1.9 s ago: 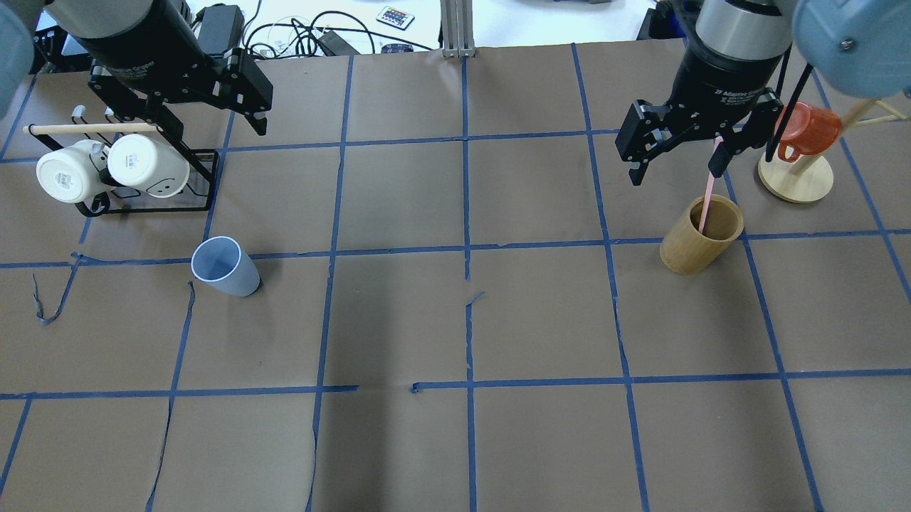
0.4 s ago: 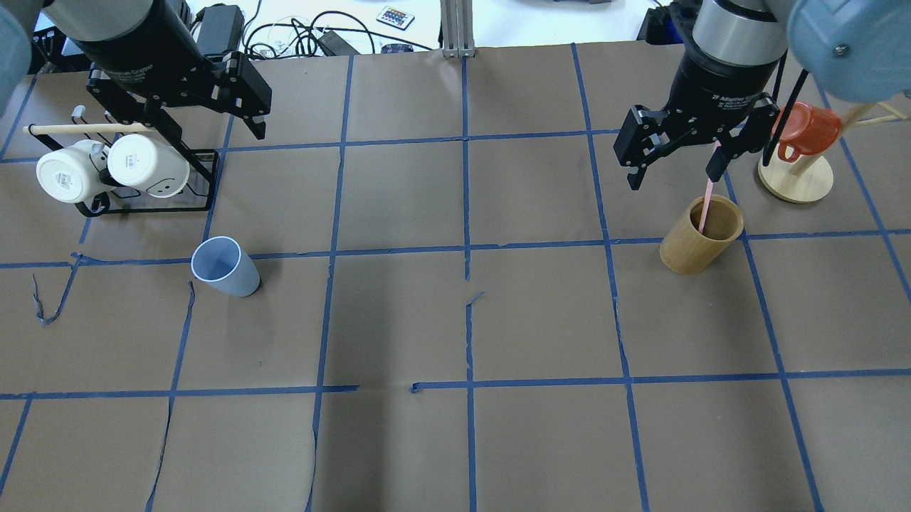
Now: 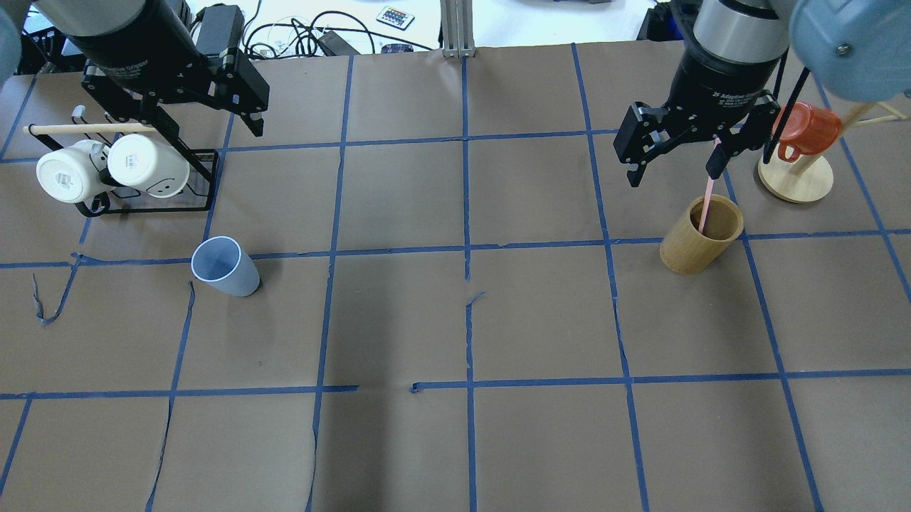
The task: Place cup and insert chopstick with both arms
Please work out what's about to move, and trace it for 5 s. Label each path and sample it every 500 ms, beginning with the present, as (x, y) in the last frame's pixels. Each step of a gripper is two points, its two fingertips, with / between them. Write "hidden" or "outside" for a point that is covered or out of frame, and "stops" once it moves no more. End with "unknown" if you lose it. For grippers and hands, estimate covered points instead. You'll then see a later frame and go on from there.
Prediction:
light blue cup: (225, 267) (225, 267) (225, 267) (225, 267) (225, 267) (227, 269) (249, 256) (328, 228) (414, 204) (449, 192) (462, 190)
pink chopstick: (707, 198) (707, 198) (707, 198) (707, 198) (707, 198) (707, 198) (707, 198) (707, 198) (705, 199) (711, 193) (725, 175)
robot's left gripper: (180, 137)/(257, 130) (180, 144)/(256, 137) (144, 187)/(211, 183) (136, 241)/(194, 240) (155, 269)/(207, 264) (182, 274)/(206, 271) (215, 263)/(217, 263) (301, 226)/(304, 225) (396, 212)/(399, 211) (427, 199)/(429, 198) (441, 195)/(443, 194)
robot's right gripper: (634, 182)/(707, 175) (637, 180)/(711, 173) (637, 171)/(709, 166) (665, 152)/(733, 145) (696, 153)/(761, 153) (687, 154)/(741, 155) (699, 157)/(723, 157) (702, 154)/(722, 155) (710, 155)/(716, 155) (719, 146)/(724, 146) (737, 118)/(743, 118)

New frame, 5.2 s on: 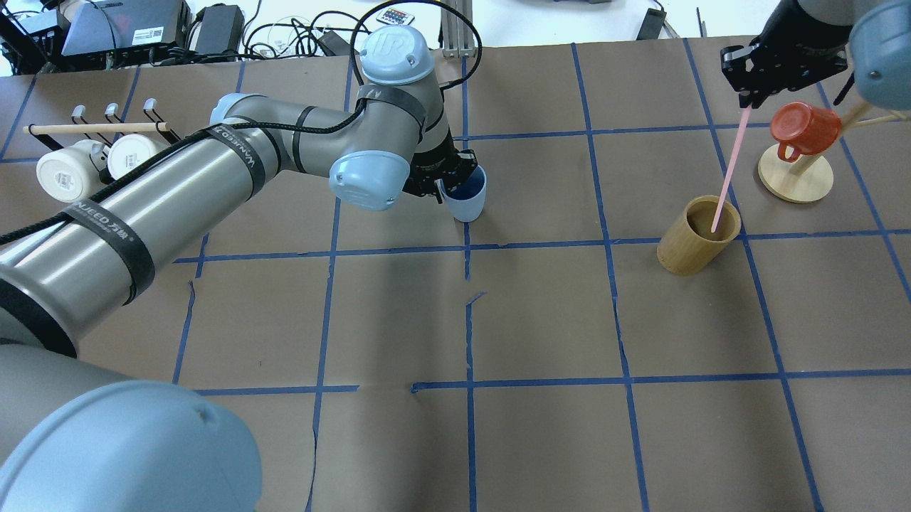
pink chopstick: (732, 165) (730, 123) (655, 105) (561, 107) (524, 111) (495, 111) (484, 112) (482, 121) (481, 135) (481, 148) (481, 159)
robot's left gripper: (441, 197)/(446, 195) (427, 160)/(454, 152) (309, 98)/(367, 90) (205, 108)/(274, 105) (198, 137)/(270, 135) (229, 157)/(297, 155) (241, 170)/(308, 167) stops
robot's right gripper: (744, 103)/(750, 103) (752, 54)/(759, 54) (680, 38)/(686, 40) (575, 53)/(581, 55) (533, 59)/(538, 61) (505, 62)/(511, 63) (495, 63)/(501, 65) (493, 75)/(498, 76) (489, 84)/(496, 86) (478, 80)/(523, 90) (555, 92)/(623, 93)

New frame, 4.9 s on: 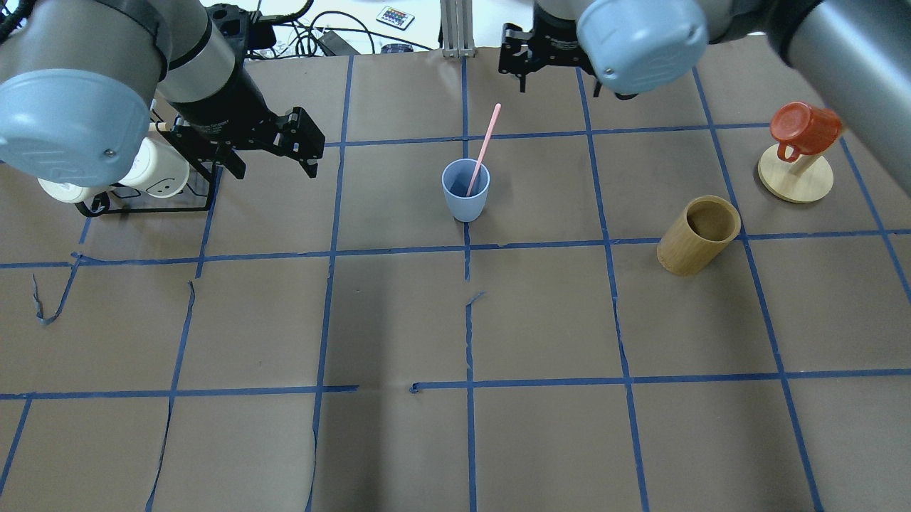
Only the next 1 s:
robot's right gripper: (529, 88)/(596, 92) (609, 118)/(681, 108) (647, 134)/(720, 122)

